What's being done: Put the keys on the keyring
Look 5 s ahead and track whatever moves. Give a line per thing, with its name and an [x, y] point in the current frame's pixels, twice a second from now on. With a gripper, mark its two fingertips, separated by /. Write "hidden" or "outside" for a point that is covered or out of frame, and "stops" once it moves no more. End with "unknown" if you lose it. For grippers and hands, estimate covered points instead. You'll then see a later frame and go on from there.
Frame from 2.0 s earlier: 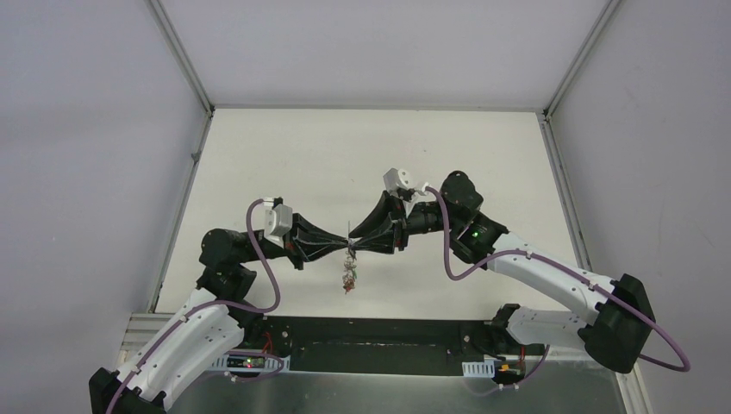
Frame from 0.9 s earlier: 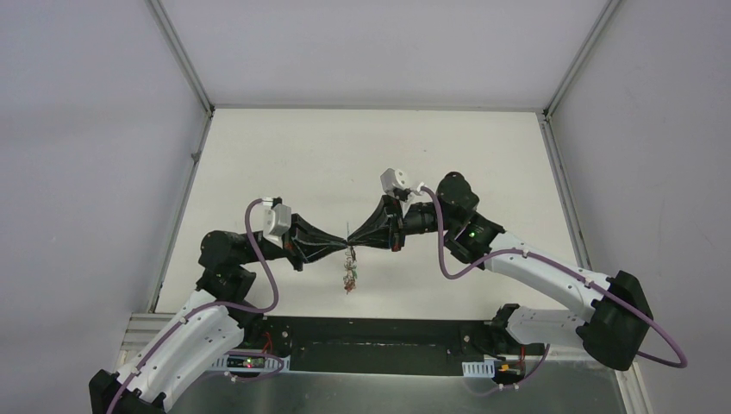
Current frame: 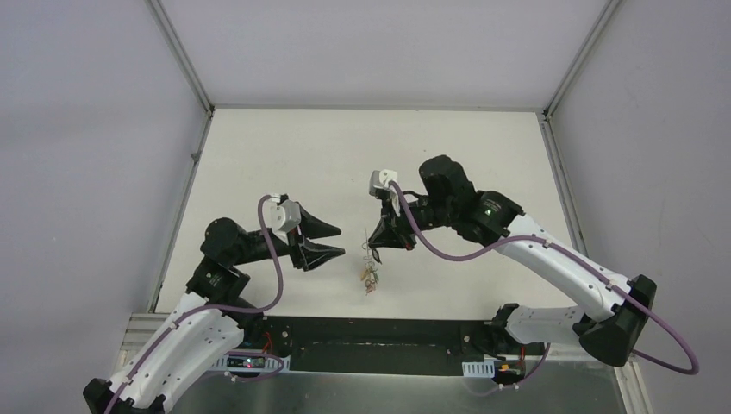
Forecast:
robot's left gripper: [341, 230]/[345, 247] [354, 229]/[356, 244] [370, 245]/[370, 254] [375, 253]/[375, 257] [377, 257]/[377, 258] [371, 251]/[371, 252] [364, 248]/[364, 249] [363, 245]/[363, 246] [363, 245]/[363, 246] [361, 242]/[361, 251] [361, 240]/[363, 255]
robot's right gripper: [369, 243]/[369, 243] [378, 255]/[378, 255] [377, 256]/[377, 256] [377, 256]/[377, 256] [377, 257]/[377, 256] [372, 258]/[375, 242] [373, 252]/[374, 236] [367, 249]/[367, 239] [364, 247]/[364, 246] [366, 249]/[366, 248] [371, 249]/[371, 249]

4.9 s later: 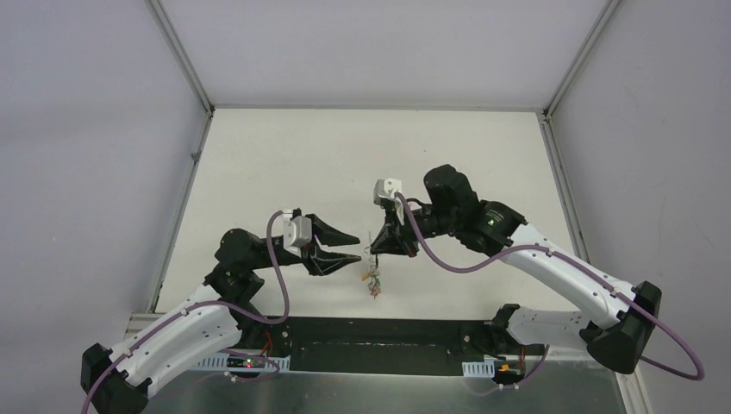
robot's left gripper: [359, 240]/[361, 255] [365, 244]/[366, 257] [371, 248]/[371, 256] [373, 252]/[373, 253] [368, 249]/[368, 250] [363, 245]/[363, 246] [357, 238]/[357, 239] stops
robot's right gripper: [370, 250]/[370, 249] [376, 252]/[376, 252] [373, 252]/[373, 251] [373, 254]/[373, 253] [369, 255]/[371, 239] [382, 233]/[385, 213] [376, 239]/[374, 225] [371, 236]/[370, 226] [363, 236]/[363, 235] stops

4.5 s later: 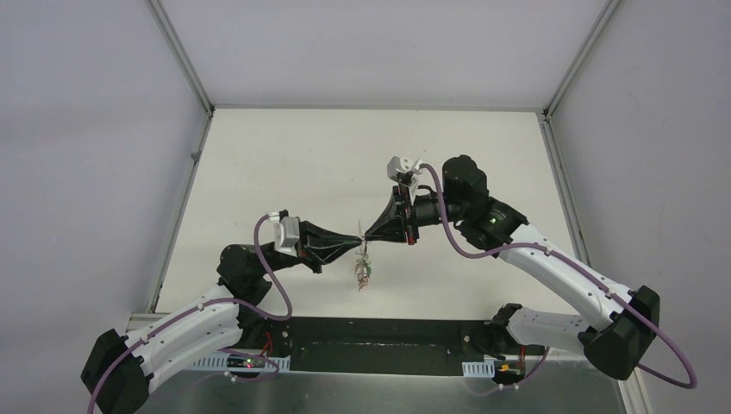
large metal keyring with tagged keys: [362, 256] [362, 256] [362, 256] [362, 256] [363, 256] [363, 259] [369, 261] [379, 268] [382, 274] stops
robot's left gripper: [359, 239]/[359, 240] [358, 238]/[358, 239] [358, 238]/[358, 239] [357, 238]/[357, 239] [357, 238]/[358, 239] [355, 235]/[357, 243] [355, 232]/[357, 246] [372, 244]/[373, 254] [378, 255]/[378, 262] stops
robot's right gripper: [365, 236]/[365, 236] [365, 238]/[365, 238] [366, 244]/[366, 235] [368, 244]/[367, 230] [360, 240]/[360, 238] [361, 241]/[361, 240] [373, 244]/[373, 243] [384, 256]/[384, 255] stops

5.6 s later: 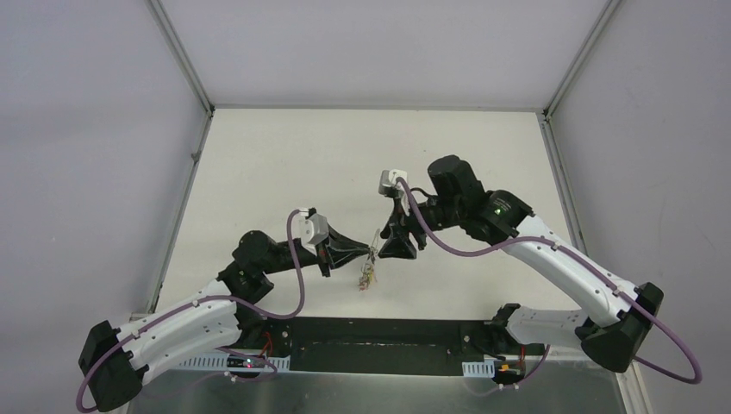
large metal keyring with tagged keys: [371, 261] [369, 258] [367, 256] [367, 258] [368, 259] [374, 264] [385, 265] [395, 266] [382, 266] [369, 263] [367, 276]
robot's left gripper: [369, 246]/[370, 248] [363, 239]/[363, 240] [362, 238]/[362, 239] [362, 238]/[362, 239] [362, 240]/[363, 244] [359, 232]/[363, 252] [347, 216]/[363, 243] [341, 219]/[361, 235] [344, 222]/[366, 235] [340, 221]/[361, 236] [332, 225]/[354, 237]
robot's right gripper: [379, 253]/[381, 237] [372, 245]/[372, 233] [366, 238]/[366, 234] [365, 240]/[364, 239] [366, 244]/[366, 244] [374, 245]/[374, 245] [390, 247]/[390, 246] [402, 252]/[402, 252] [383, 252]/[383, 252] [360, 249]/[360, 248] [353, 249]/[361, 237]

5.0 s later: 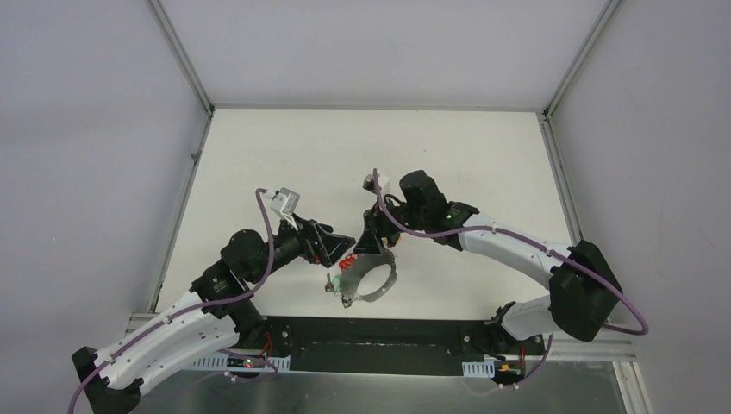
large metal keyring with tagged keys: [367, 277] [367, 276] [367, 274] [367, 274] [367, 274] [367, 274] [367, 274] [367, 274] [368, 269] [380, 252] [392, 246]
robot's left gripper: [332, 225]/[354, 237] [327, 252]/[356, 255] [327, 267]/[356, 262] [332, 265]/[360, 257] [332, 263]/[358, 255] [330, 267]/[356, 259] [329, 269]/[355, 260] [327, 268]/[353, 259] [326, 267]/[352, 257] [324, 254]/[349, 247] [327, 223]/[347, 229]
robot's right gripper: [354, 249]/[363, 237] [379, 243]/[396, 234] [392, 250]/[409, 246] [394, 251]/[410, 255] [389, 253]/[396, 260] [394, 245]/[398, 249] [394, 246]/[399, 251] [395, 249]/[397, 252] [394, 248]/[394, 248] [393, 217]/[393, 217] [395, 213]/[395, 213]

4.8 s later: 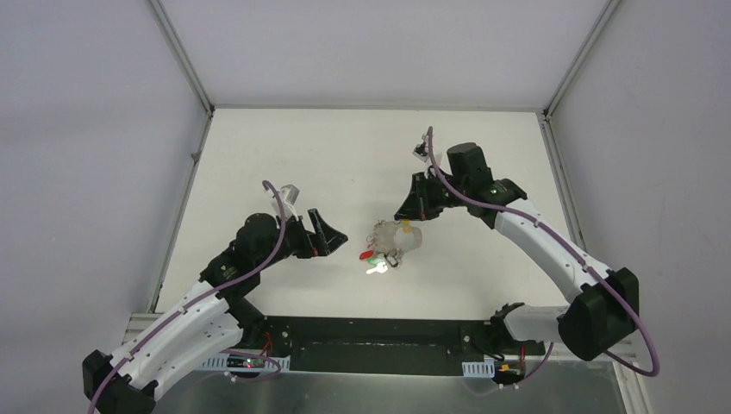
large metal keyring with tagged keys: [394, 241] [389, 252] [389, 256] [392, 255] [392, 257] [388, 263] [388, 263] [381, 263] [372, 263] stops
robot's left gripper: [324, 236]/[347, 235] [340, 214]/[354, 233] [365, 219]/[371, 236] [381, 228]/[382, 238] [388, 229]/[390, 241] [393, 237]/[393, 240] [393, 236]/[394, 243] [391, 238]/[391, 239] [374, 239]/[374, 240] [373, 242]/[373, 243] [372, 242]/[372, 245]
robot's right gripper: [396, 216]/[396, 216] [396, 221]/[396, 221] [397, 235]/[397, 234] [395, 239]/[395, 238] [393, 239]/[393, 239] [392, 240]/[392, 240] [392, 242]/[392, 242] [391, 244]/[390, 238] [392, 240]/[392, 220] [374, 246]/[373, 237] [373, 245]/[373, 245]

